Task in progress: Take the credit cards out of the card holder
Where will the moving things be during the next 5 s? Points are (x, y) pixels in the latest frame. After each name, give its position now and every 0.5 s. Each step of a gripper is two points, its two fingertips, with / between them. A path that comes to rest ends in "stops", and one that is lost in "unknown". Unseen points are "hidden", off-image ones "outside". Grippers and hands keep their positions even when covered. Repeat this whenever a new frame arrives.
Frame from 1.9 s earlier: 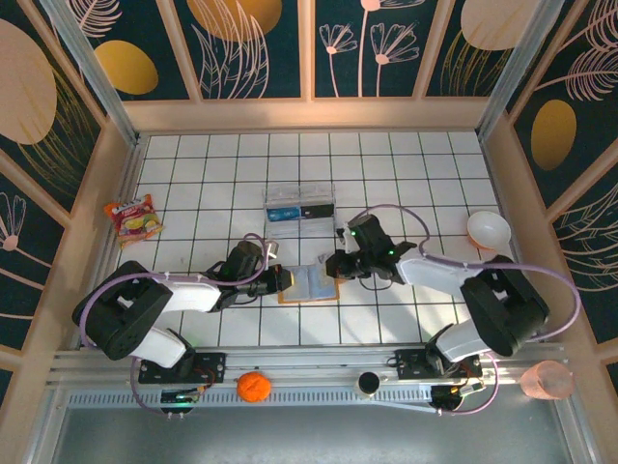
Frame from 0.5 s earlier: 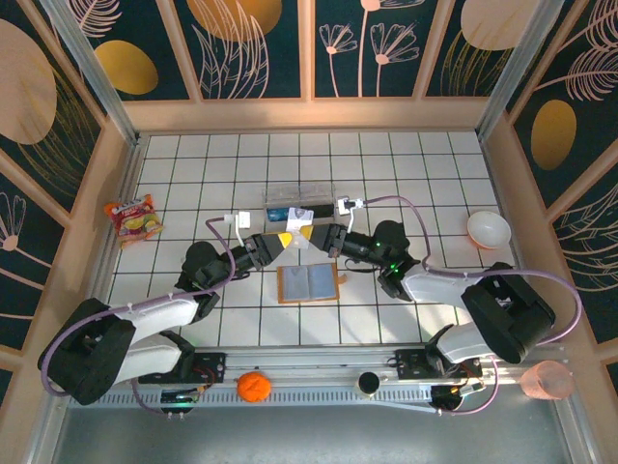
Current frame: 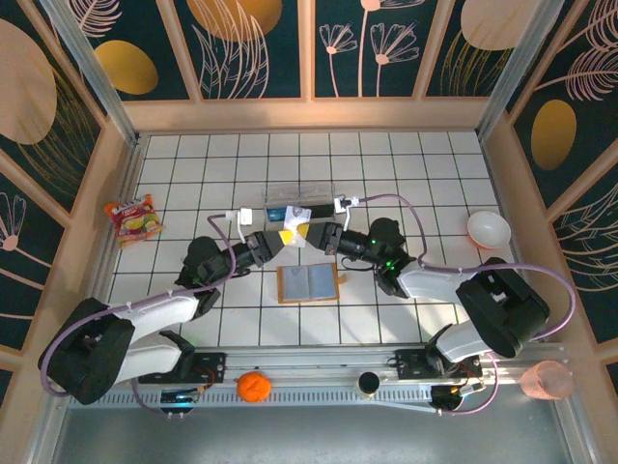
first white credit card: (296, 225) (311, 206) (321, 205) (323, 214) (320, 219) (319, 222) stops
robot's left gripper: (290, 229)/(290, 229) (302, 207)/(302, 207) (314, 205)/(314, 205) (320, 211)/(320, 211) (318, 213)/(318, 214) (316, 219)/(316, 219) (316, 216)/(316, 216) (317, 213)/(318, 216) (317, 185)/(322, 195) (256, 165)/(291, 174) (223, 202)/(250, 196)
robot's right gripper: (299, 228)/(299, 227) (353, 211)/(358, 210) (366, 220)/(371, 221) (376, 218)/(381, 219) (378, 219)/(382, 220) (377, 220)/(381, 221) (376, 220)/(381, 221) (375, 220)/(380, 221) (365, 225)/(373, 226) (306, 265)/(317, 260) (286, 283)/(297, 274)

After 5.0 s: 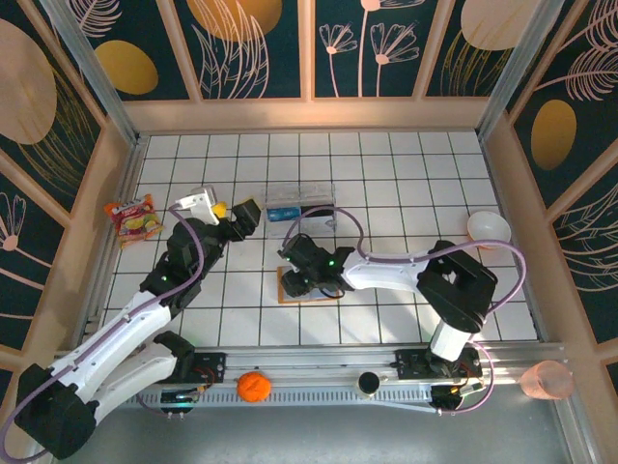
robot's left gripper: (223, 201)/(250, 196) (235, 232)/(254, 224) (258, 256)/(265, 253) (285, 273)/(285, 273) (288, 277)/(288, 277) (289, 273)/(293, 273) (310, 284)/(313, 284) (331, 292)/(336, 293) (292, 259)/(301, 259) (286, 275)/(286, 275) (287, 273)/(289, 273)
robot's right gripper: (286, 283)/(297, 274) (289, 284)/(293, 280) (293, 278)/(293, 278) (293, 280)/(293, 280) (303, 278)/(303, 278) (328, 267)/(342, 265) (331, 255)/(343, 253) (335, 256)/(344, 255) (308, 269)/(313, 267) (304, 284)/(307, 283) (327, 281)/(333, 280)

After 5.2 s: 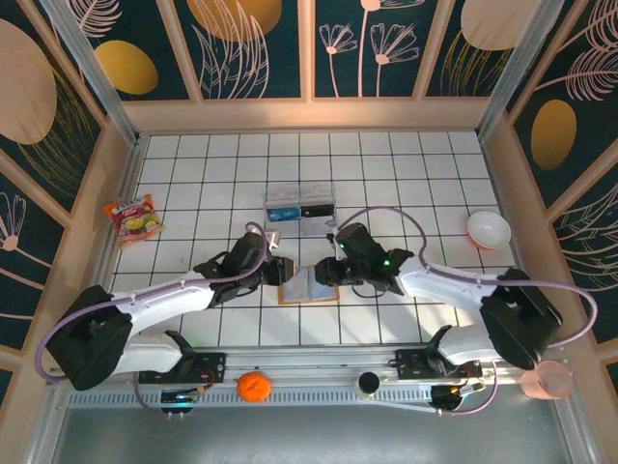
robot's left gripper: (284, 263)/(292, 263) (274, 278)/(283, 278) (287, 271)/(289, 272) (287, 277)/(288, 277) (287, 277)/(287, 277) (287, 277)/(287, 277) (283, 274)/(284, 274) (282, 272)/(282, 272) (282, 272)/(282, 272) (280, 271)/(280, 271) (294, 274)/(294, 274)
robot's right gripper: (314, 273)/(320, 272) (302, 282)/(306, 281) (305, 277)/(309, 277) (305, 276)/(309, 276) (304, 275)/(306, 275) (311, 273)/(315, 272) (296, 273)/(304, 272) (294, 275)/(302, 274) (297, 277)/(305, 276) (305, 275)/(315, 273) (305, 270)/(312, 270)

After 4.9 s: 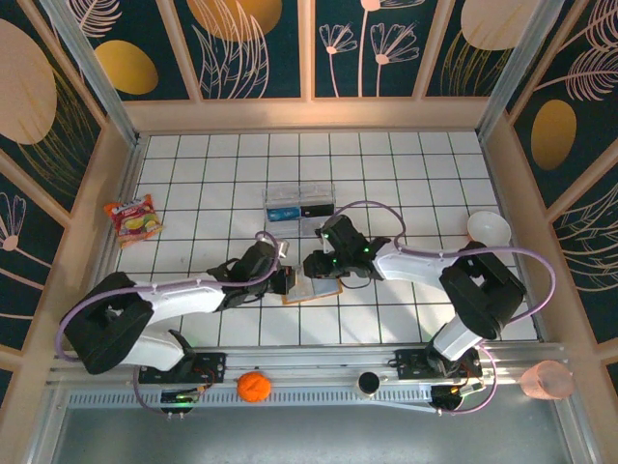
second white credit card: (299, 282) (300, 282) (302, 281) (306, 280) (311, 278) (317, 277) (318, 268) (318, 255) (318, 241) (313, 236) (308, 233)
robot's left gripper: (294, 272)/(294, 272) (290, 274)/(291, 274) (290, 274)/(291, 274) (291, 275)/(291, 275) (289, 275)/(289, 275) (287, 274)/(289, 274) (290, 275)/(290, 275) (288, 275)/(290, 275) (289, 247)/(298, 247) (296, 237)/(301, 238) (300, 237)/(301, 237)
robot's right gripper: (304, 269)/(311, 268) (303, 276)/(310, 275) (305, 278)/(310, 279) (308, 279)/(308, 279) (316, 275)/(316, 275) (326, 270)/(326, 270) (319, 275)/(322, 274) (319, 272)/(319, 272) (323, 240)/(323, 240) (316, 234)/(316, 234) (312, 231)/(312, 231)

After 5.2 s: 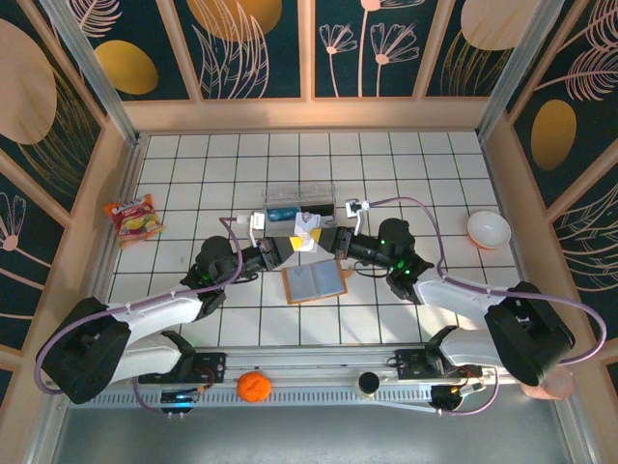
second white credit card: (306, 232) (312, 228) (318, 225) (324, 221) (322, 222) (319, 224) stops
robot's left gripper: (300, 237)/(300, 237) (302, 233)/(302, 233) (311, 214)/(311, 214) (318, 219)/(318, 219) (317, 223)/(317, 223) (314, 217)/(314, 217) (314, 216)/(314, 217) (314, 217)/(314, 217) (314, 218)/(314, 219) (313, 217)/(314, 220) (316, 194)/(320, 201)
robot's right gripper: (312, 231)/(312, 231) (323, 229)/(327, 228) (362, 223)/(368, 223) (369, 224)/(375, 224) (372, 225)/(378, 226) (371, 227)/(377, 228) stops

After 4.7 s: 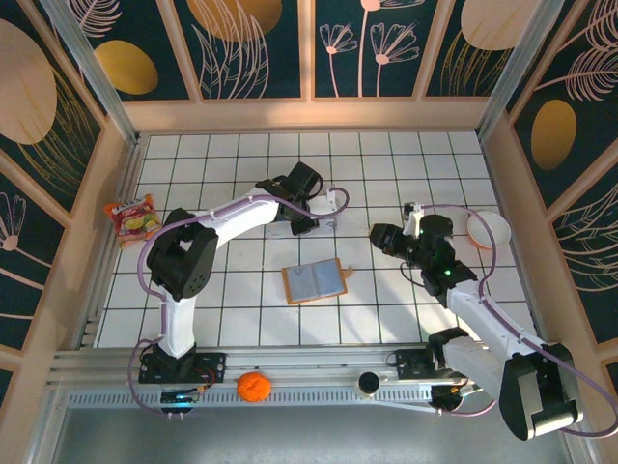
orange card holder with clear sleeves: (315, 281) (315, 281) (315, 281) (315, 281) (315, 281) (314, 281) (314, 281) (313, 282) (309, 283) (296, 283) (297, 284)
robot's left gripper: (313, 215)/(315, 220) (311, 167)/(321, 181) (255, 188)/(289, 196) (239, 226)/(263, 222) (243, 240)/(261, 235) (260, 248)/(268, 246) (263, 254)/(277, 251) (259, 253)/(273, 250) (267, 255)/(276, 253) (280, 260)/(289, 258) (294, 266)/(303, 264)
robot's right gripper: (370, 227)/(377, 228) (358, 234)/(366, 235) (318, 261)/(327, 258) (294, 286)/(303, 278) (293, 286)/(300, 280) (299, 279)/(299, 279) (291, 279)/(301, 272) (290, 289)/(299, 282) (294, 284)/(294, 284) (285, 278)/(286, 277) (296, 280)/(306, 274)

